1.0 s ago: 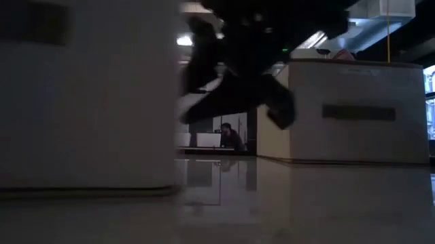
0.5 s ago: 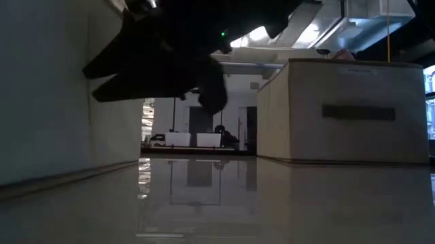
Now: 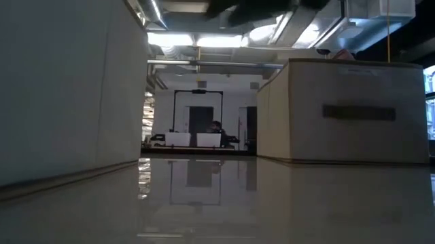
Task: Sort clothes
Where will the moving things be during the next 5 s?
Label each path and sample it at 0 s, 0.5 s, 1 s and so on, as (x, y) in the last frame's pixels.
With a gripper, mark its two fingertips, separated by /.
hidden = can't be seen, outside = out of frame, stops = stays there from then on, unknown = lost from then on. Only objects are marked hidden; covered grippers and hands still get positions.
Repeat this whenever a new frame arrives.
black robot gripper: (207, 16)/(229, 23) outside outside outside (344, 61)/(351, 65) (343, 62)/(348, 66) stops

